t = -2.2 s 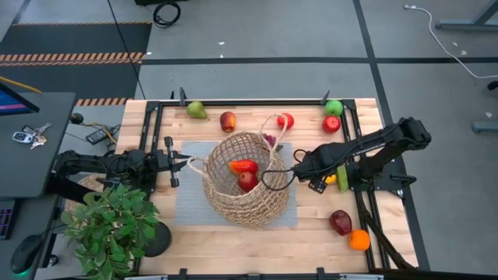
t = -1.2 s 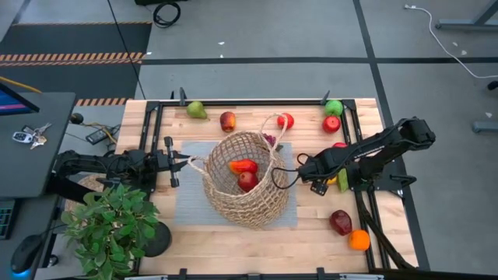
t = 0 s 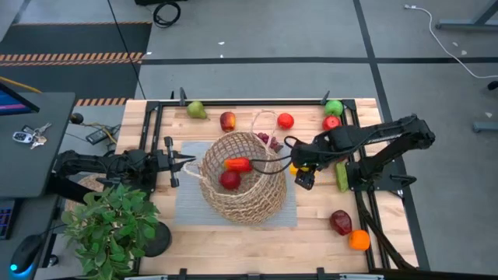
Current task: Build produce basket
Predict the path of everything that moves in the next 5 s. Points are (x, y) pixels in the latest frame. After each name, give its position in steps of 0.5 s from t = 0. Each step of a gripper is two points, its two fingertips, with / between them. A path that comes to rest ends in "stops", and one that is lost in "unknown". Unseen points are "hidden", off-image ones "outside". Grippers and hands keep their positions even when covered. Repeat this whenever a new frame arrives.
yellow bell pepper: (300, 166) (278, 152) (272, 149) (269, 157) (268, 155) (257, 155) (240, 156) (223, 158) (226, 164) stops
robot's right gripper: (299, 177)/(306, 162) (277, 165)/(281, 147) (271, 162)/(275, 143) (273, 166)/(266, 147) (273, 158)/(262, 143) (251, 151)/(258, 131) (227, 156)/(236, 140) (220, 167)/(230, 152) (225, 175)/(234, 162) (229, 178)/(235, 163) (228, 178)/(235, 161)

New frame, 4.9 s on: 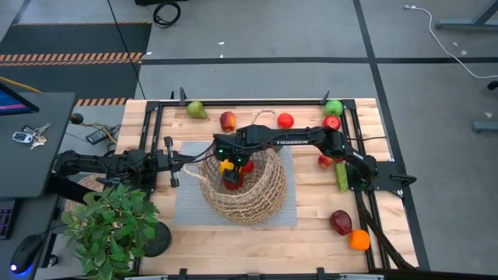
yellow bell pepper: (228, 166) (225, 166) (222, 166) (220, 166) stops
robot's right gripper: (228, 178)/(235, 162) (224, 167)/(232, 149) (247, 149)/(257, 128) (272, 157)/(284, 136) (304, 158)/(318, 141) (317, 162)/(331, 148) (319, 164)/(333, 149) (311, 163)/(324, 148) (309, 161)/(323, 148) (308, 159)/(325, 151) (318, 161)/(334, 153)

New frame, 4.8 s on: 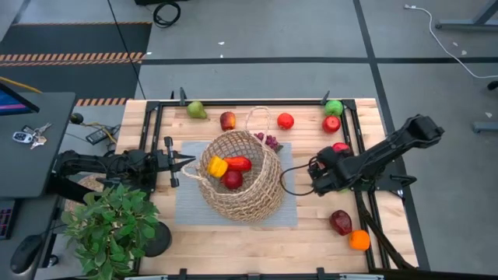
small red-yellow apple: hidden hidden hidden hidden (303, 149) (285, 146) (264, 149) (251, 155) (240, 156) (237, 154) (240, 150)
robot's right gripper: (316, 162)/(332, 153) (318, 165)/(333, 156) (321, 164)/(333, 157) (317, 163)/(329, 155) (305, 160)/(316, 149) (281, 152)/(291, 139) (262, 157)/(270, 142) (249, 166)/(255, 151) (239, 163)/(243, 150) (238, 164)/(239, 146) (244, 160)/(239, 144)

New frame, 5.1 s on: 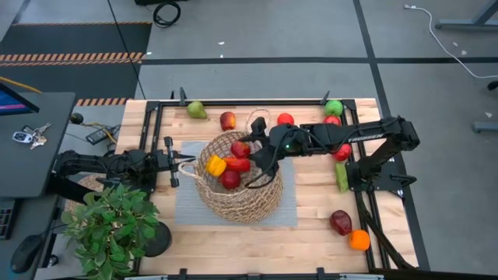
small red-yellow apple: (240, 149) (241, 149) (239, 145) (229, 151) (221, 155) (214, 157) (211, 152) (212, 143) (219, 154) (224, 169) (225, 177)
robot's right gripper: (245, 156)/(239, 141) (246, 157)/(240, 143) (238, 153)/(243, 137) (229, 159)/(235, 148) (218, 157)/(222, 145) (212, 163)/(214, 148) (213, 159)/(216, 143) (210, 145)/(218, 136) (212, 153)/(219, 145) (222, 178)/(226, 166) (227, 179)/(230, 166)

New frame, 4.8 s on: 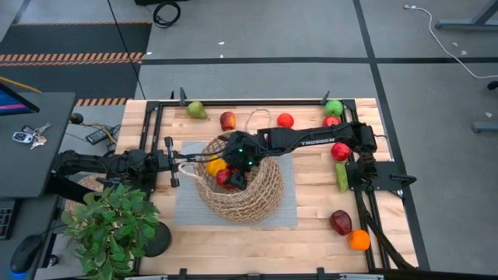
yellow bell pepper: (216, 165) (216, 165) (216, 167) (220, 174) (221, 178) stops
small red-yellow apple: (225, 177) (226, 177) (228, 178) (233, 183) (235, 181) (236, 176) (239, 172) stops
woven basket: (240, 177) (241, 177) (242, 179) (246, 184) stops
dark red apple: (230, 179) (231, 180) (232, 182) (234, 188) (237, 190) stops
robot's right gripper: (225, 184)/(227, 171) (227, 171)/(230, 157) (231, 183)/(228, 168) (236, 195)/(231, 181) (236, 191)/(233, 176) (235, 187)/(232, 168) (228, 161)/(230, 139) (252, 133)/(262, 111) (276, 139)/(288, 120) (272, 146)/(284, 128) (272, 148)/(284, 131)

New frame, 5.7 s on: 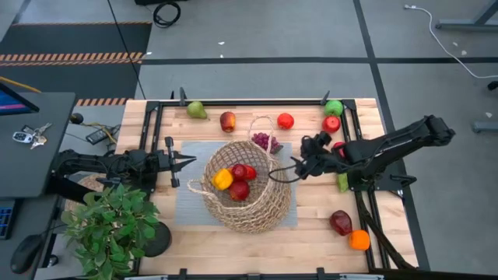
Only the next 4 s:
red tomato: (286, 121) (286, 121) (286, 121) (286, 121) (286, 121) (290, 122) (294, 121) (298, 115) (303, 109)
robot's right gripper: (291, 157)/(302, 141) (306, 140)/(321, 130) (297, 133)/(312, 123) (289, 119)/(303, 111) (281, 116)/(295, 107) (276, 117)/(290, 108) (281, 121)/(294, 113) (286, 123)/(297, 116) (291, 107)/(303, 100)

